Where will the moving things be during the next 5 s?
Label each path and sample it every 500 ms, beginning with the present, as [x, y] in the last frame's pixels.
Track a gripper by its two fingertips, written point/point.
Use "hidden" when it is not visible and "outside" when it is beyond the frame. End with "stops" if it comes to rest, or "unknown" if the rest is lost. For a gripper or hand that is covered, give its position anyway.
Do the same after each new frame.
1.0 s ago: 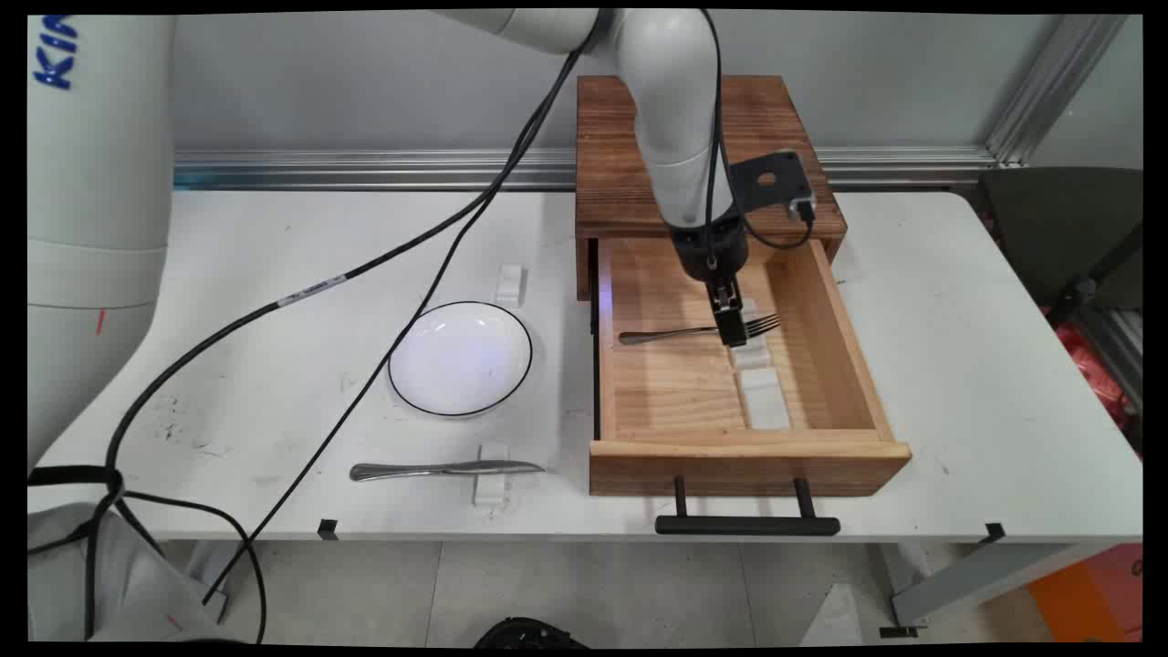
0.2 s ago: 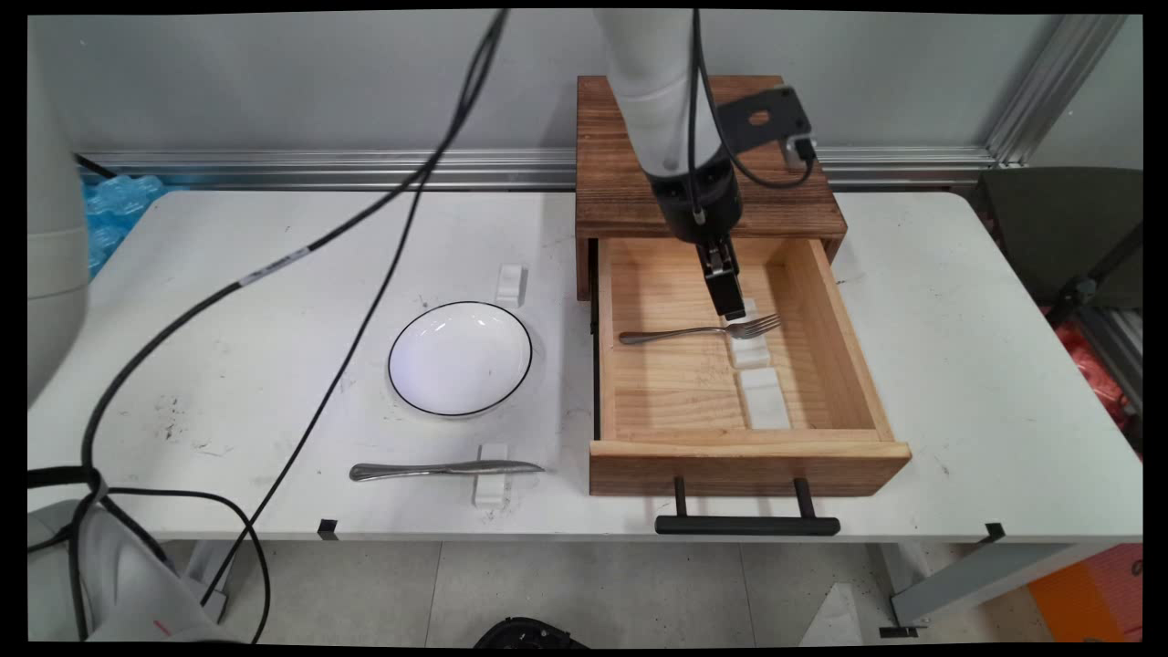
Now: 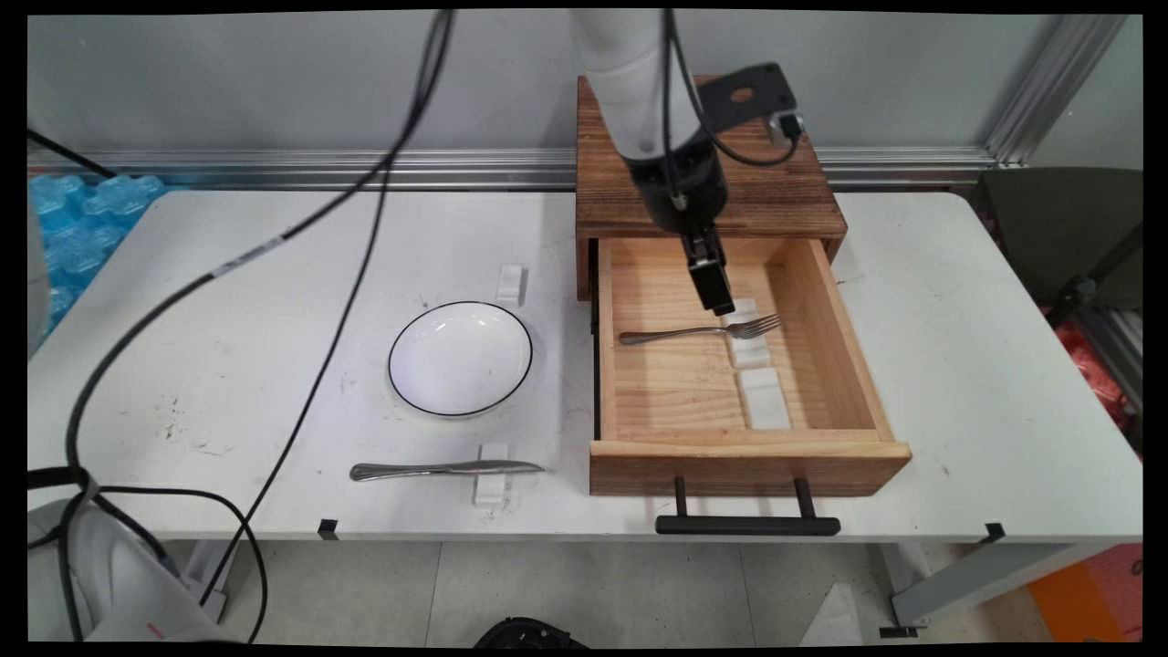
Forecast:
black robot gripper: [725, 312]/[714, 281] [645, 326]/[641, 275] [566, 339]/[568, 269] [475, 365]/[484, 284] [415, 409]/[430, 325] [402, 451]/[419, 367] [408, 481]/[424, 399] [417, 497]/[432, 419] [424, 505]/[438, 429] [428, 506]/[442, 434] [436, 486]/[441, 459]

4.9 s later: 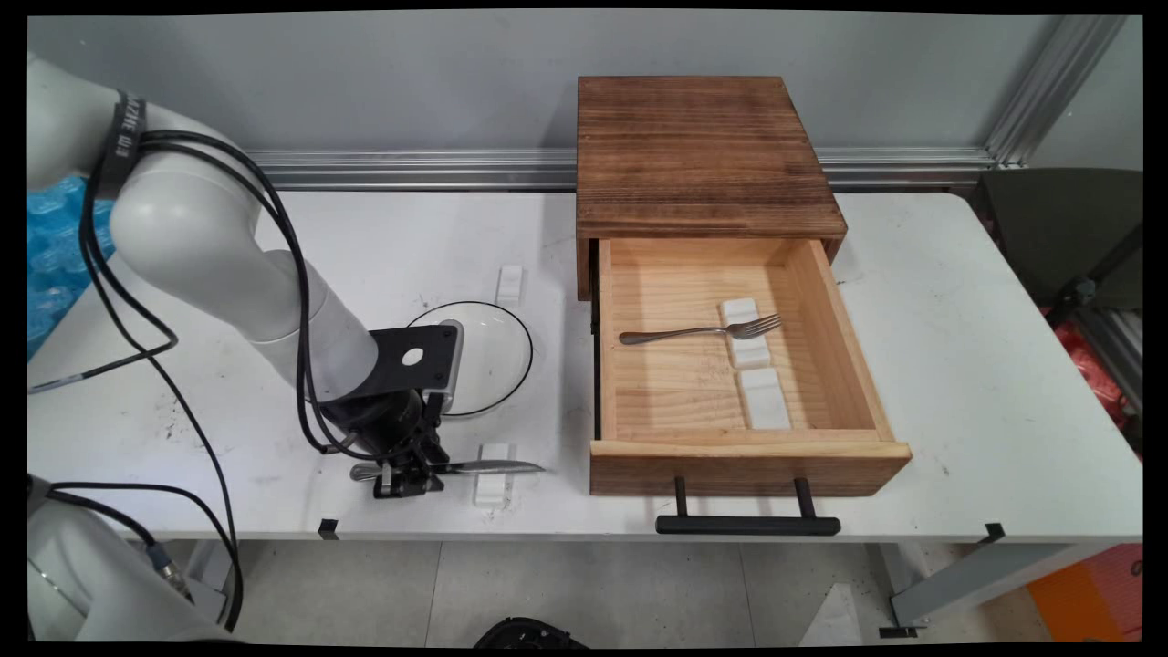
silver table knife: [445, 469] [445, 472] [436, 460] [418, 428] [457, 386] [552, 347] [646, 308] [720, 313] [742, 346] [737, 371] [729, 386]
black robot gripper: [436, 487]/[442, 458] [436, 479]/[438, 467] [427, 465]/[429, 454] [409, 434]/[412, 422] [447, 394]/[449, 381] [540, 356]/[539, 343] [632, 319]/[629, 304] [706, 324]/[702, 310] [729, 356]/[725, 343] [725, 381]/[723, 368] [719, 393]/[718, 381]

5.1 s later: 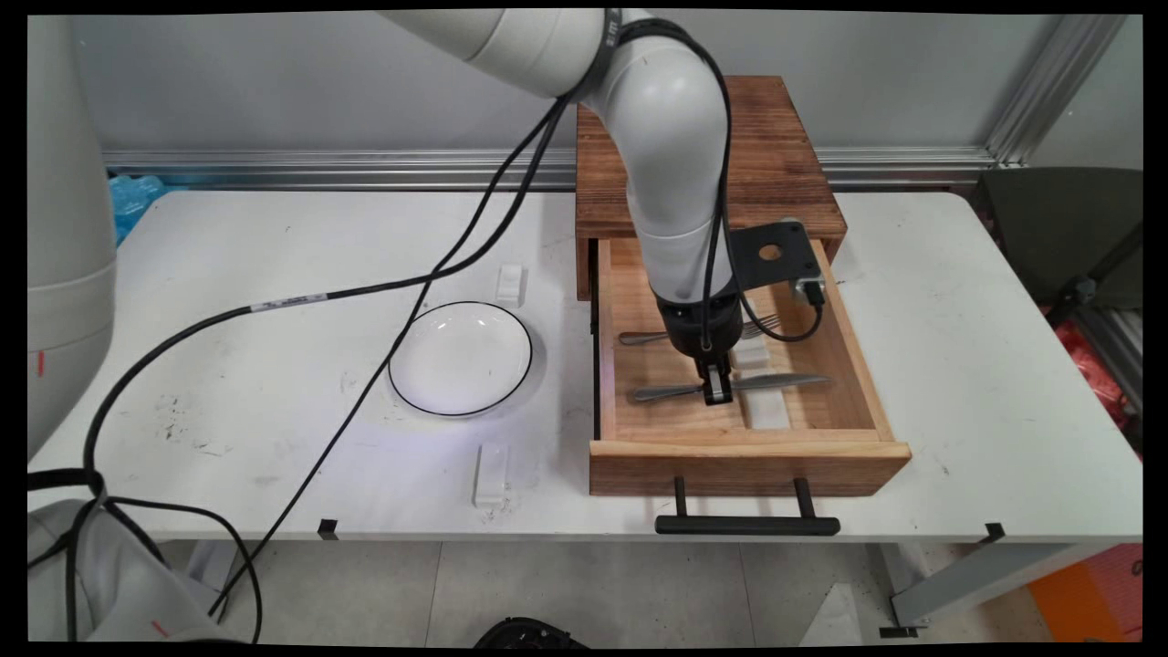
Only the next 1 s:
black robot gripper: [719, 394]/[717, 381] [727, 397]/[725, 382] [737, 418]/[726, 370]

